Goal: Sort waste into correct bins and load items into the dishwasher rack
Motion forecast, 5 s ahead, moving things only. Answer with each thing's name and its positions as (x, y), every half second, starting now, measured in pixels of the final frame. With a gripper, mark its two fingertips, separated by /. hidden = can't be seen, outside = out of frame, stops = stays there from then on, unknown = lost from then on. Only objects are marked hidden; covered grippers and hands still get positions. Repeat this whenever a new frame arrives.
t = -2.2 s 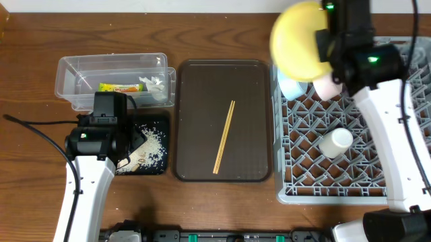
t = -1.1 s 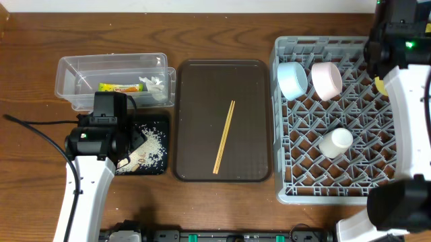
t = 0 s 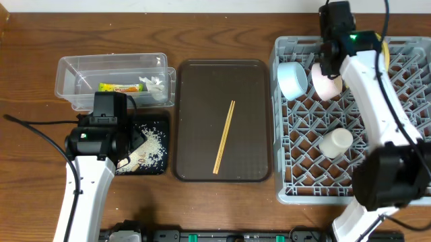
wooden chopstick: (226, 137) (226, 137) (226, 137) (226, 137) (226, 137) (229, 138) (236, 140) (248, 132) (272, 132) (293, 134) (289, 138)
wooden chopstick: (223, 136) (223, 136) (223, 136) (223, 136) (223, 136) (221, 136) (216, 135) (214, 134) stops
robot's right gripper: (336, 62)/(367, 56) (275, 75)/(302, 68) (228, 117)/(248, 113) (221, 139)/(239, 137) (227, 138)/(244, 136) (226, 138)/(243, 136) (237, 140)/(239, 140) (247, 133)/(247, 133) (288, 121)/(288, 121) (289, 130)/(296, 130) (264, 101)/(281, 100)

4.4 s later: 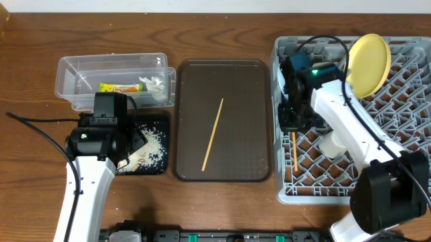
wooden chopstick: (294, 133) (290, 137) (286, 141) stops
wooden chopstick: (213, 134) (213, 134) (213, 134) (219, 134) (229, 134) (279, 120) (284, 129) (289, 138) (292, 143) stops
robot's left gripper: (113, 152)/(136, 137) (113, 152)/(136, 136) (113, 152)/(136, 136) (113, 152)/(136, 136) (113, 152)/(136, 136) (113, 151)/(136, 136) (113, 151)/(136, 136) (122, 143)/(152, 132) (127, 157)/(160, 151) (118, 156)/(154, 152) (117, 156)/(154, 153)
robot's right gripper: (293, 130)/(294, 130) (279, 113)/(290, 113) (213, 106)/(233, 100) (213, 134)/(223, 131) (230, 134)/(230, 134) (280, 115)/(280, 115) (291, 132)/(293, 132) (282, 115)/(302, 115) (307, 105)/(341, 109) (319, 126)/(358, 125) (321, 158)/(361, 157)

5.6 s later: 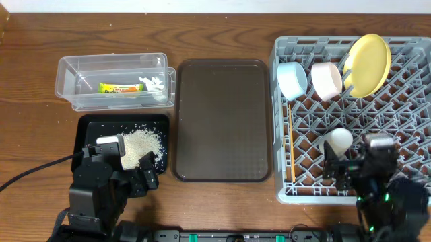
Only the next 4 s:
robot's left gripper: (117, 156)/(154, 153) (117, 157)/(154, 153) (117, 157)/(154, 153) (117, 157)/(154, 153) (117, 157)/(154, 154) (113, 150)/(147, 144) (118, 139)/(150, 135) stops
robot's right gripper: (325, 141)/(368, 137) (318, 133)/(358, 129) (313, 139)/(351, 135) stops

